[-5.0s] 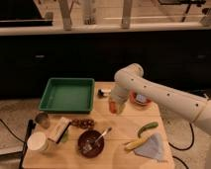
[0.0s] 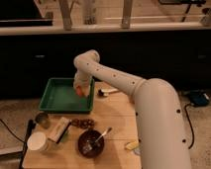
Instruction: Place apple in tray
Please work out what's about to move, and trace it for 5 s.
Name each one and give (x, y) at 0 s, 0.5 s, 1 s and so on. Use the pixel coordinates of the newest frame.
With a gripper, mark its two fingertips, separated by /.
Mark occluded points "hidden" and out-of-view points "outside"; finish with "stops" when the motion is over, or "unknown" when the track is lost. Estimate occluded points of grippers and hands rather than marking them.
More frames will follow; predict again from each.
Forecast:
red-orange apple: (81, 91) (82, 91) (83, 91) (84, 91) (84, 92) (85, 92) (86, 92) (87, 92) (88, 92) stops
robot's right gripper: (80, 93)/(79, 92) (79, 93)/(78, 92) (79, 93)/(78, 92) (80, 93)/(79, 93) (81, 94)/(79, 93) (83, 95)/(79, 93) (86, 97)/(78, 92) (87, 97)/(80, 92) (86, 95)/(83, 93) (87, 95)/(84, 93) (90, 95)/(84, 92)

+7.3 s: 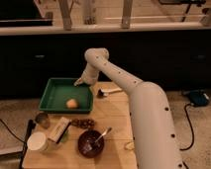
red-orange apple: (72, 104) (56, 100) (58, 91) stops

